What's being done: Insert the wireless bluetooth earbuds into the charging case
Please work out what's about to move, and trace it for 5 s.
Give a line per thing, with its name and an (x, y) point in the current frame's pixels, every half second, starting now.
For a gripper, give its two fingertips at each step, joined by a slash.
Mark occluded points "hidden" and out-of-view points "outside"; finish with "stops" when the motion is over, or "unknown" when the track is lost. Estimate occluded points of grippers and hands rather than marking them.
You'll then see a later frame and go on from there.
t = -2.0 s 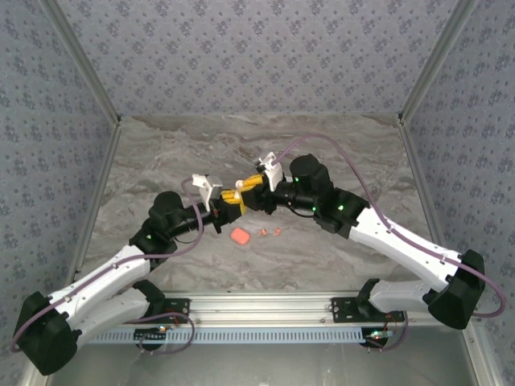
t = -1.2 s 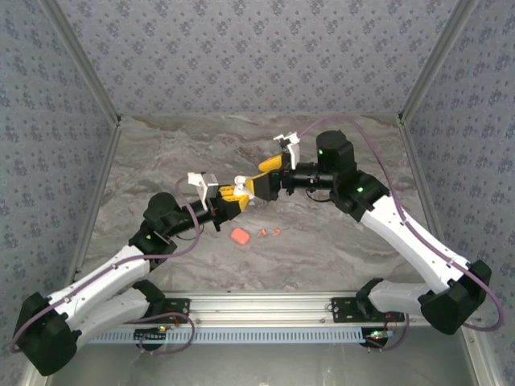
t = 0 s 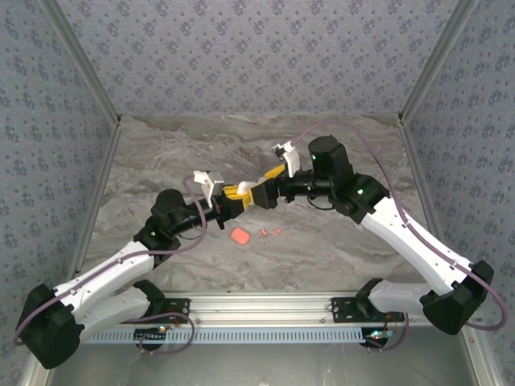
pink charging case: (240, 236) (240, 236) (240, 236) (240, 236) (240, 236) hidden hidden hidden (252, 206) (259, 194) (259, 195)
robot's left gripper: (247, 192)/(250, 195) (243, 189)/(246, 190) (243, 184)/(246, 183) (240, 186)/(248, 185) (220, 177)/(233, 176) (180, 185)/(204, 184) (158, 201)/(186, 197) (161, 202)/(189, 198) (205, 188)/(222, 192) (238, 189)/(247, 196) (251, 194)/(257, 197)
robot's right gripper: (249, 191)/(266, 177) (292, 180)/(317, 175) (300, 183)/(323, 182) (299, 188)/(323, 188) (274, 211)/(299, 202) (239, 235)/(258, 218) (239, 244)/(252, 228) (242, 243)/(249, 234) (258, 208)/(266, 198) (261, 201)/(267, 190) (259, 200)/(266, 189)

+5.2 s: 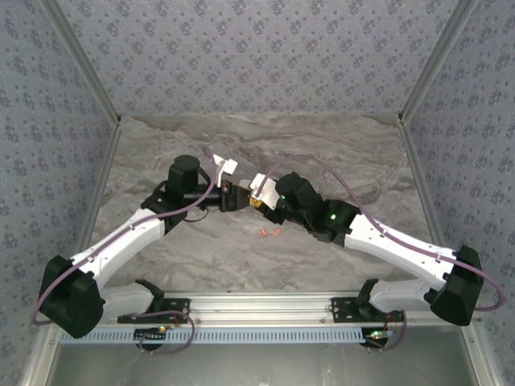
pink charging case: (259, 195) (258, 193) (254, 185) (256, 186) (256, 184) (250, 184) (235, 197) (234, 198) (234, 199) (235, 199) (242, 197)
robot's left gripper: (253, 194)/(257, 196) (255, 192)/(257, 194) (251, 188)/(252, 190) (253, 189)/(255, 192) (254, 190)/(255, 193) (246, 190)/(248, 194) (233, 203)/(235, 206) (231, 205)/(233, 208) (231, 204)/(233, 208) (231, 205)/(234, 208) (239, 203)/(241, 206)
robot's right gripper: (259, 200)/(266, 189) (256, 205)/(268, 186) (268, 193)/(283, 176) (264, 186)/(276, 174) (266, 177)/(278, 167) (279, 180)/(292, 173) (275, 225)/(289, 224) (270, 227)/(282, 226) (273, 229)/(280, 229) (274, 225)/(279, 224) (283, 188)/(288, 185)

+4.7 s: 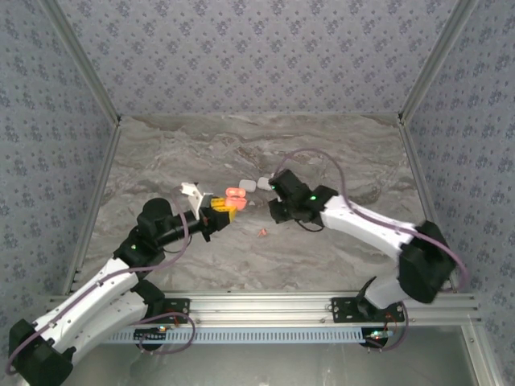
pink charging case: (236, 199) (246, 196) (249, 195) (249, 196) (249, 196) (247, 196) (229, 197) stops
pink earbud: hidden hidden (257, 188) (254, 193) (254, 197) (252, 196) (233, 197) stops
robot's left gripper: (233, 204)/(235, 208) (243, 202)/(245, 205) (247, 201)/(249, 204) (247, 201)/(249, 204) (248, 202)/(249, 205) (245, 199)/(247, 203) (227, 202)/(229, 205) (225, 206)/(228, 209) stops
robot's right gripper: (275, 210)/(280, 208) (280, 183)/(284, 178) (260, 186)/(264, 180) (258, 192)/(261, 186) (253, 197)/(258, 186) (268, 178)/(280, 164) (270, 214)/(282, 209) (258, 228)/(268, 223) (259, 230)/(266, 226) stops

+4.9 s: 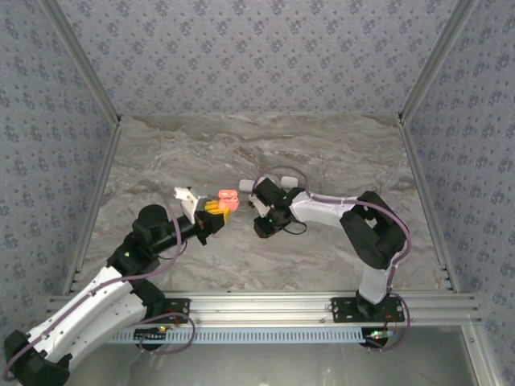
pink charging case: (228, 200) (234, 201) (246, 201) (249, 201) (249, 200) (249, 199) (249, 198) (250, 200) (247, 199) (230, 191) (228, 186)
pink earbud: (233, 200) (240, 201) (252, 202) hidden hidden hidden hidden hidden hidden hidden hidden
pink earbud: hidden hidden (257, 189) (249, 194) (245, 197) (245, 198) (245, 199) hidden hidden hidden hidden
robot's left gripper: (226, 206)/(228, 209) (232, 207)/(234, 209) (245, 209)/(247, 211) (247, 206)/(249, 209) (247, 206)/(249, 209) (247, 205)/(249, 207) (248, 203)/(250, 206) (249, 203)/(250, 206) (247, 203)/(249, 206) (227, 193)/(230, 194) (225, 185)/(227, 184)
robot's right gripper: (260, 232)/(265, 229) (266, 207)/(270, 205) (263, 181)/(268, 178) (249, 191)/(254, 188) (244, 198)/(250, 192) (261, 184)/(277, 174) (249, 196)/(262, 190) (247, 196)/(256, 191) (253, 198)/(265, 191) (284, 192)/(308, 188) (292, 195)/(320, 192)

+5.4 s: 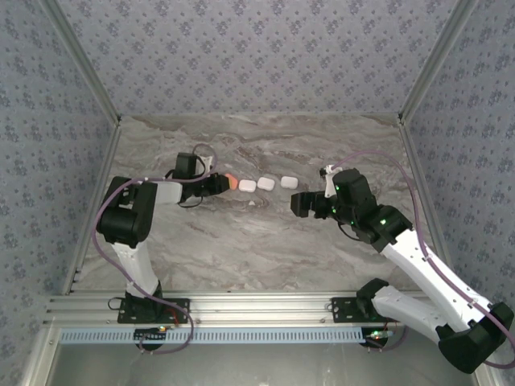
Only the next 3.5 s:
robot's left gripper: (228, 185)/(230, 184) (223, 185)/(232, 183) (203, 171)/(220, 170) (155, 182)/(184, 180) (133, 200)/(162, 193) (139, 191)/(167, 187) (147, 182)/(174, 180) (148, 184)/(174, 182)
robot's right gripper: (294, 199)/(322, 196) (296, 198)/(324, 196) (316, 195)/(346, 196) (348, 194)/(377, 201) (344, 193)/(372, 196) (340, 189)/(367, 190) (343, 183)/(371, 184) (343, 183)/(370, 184)

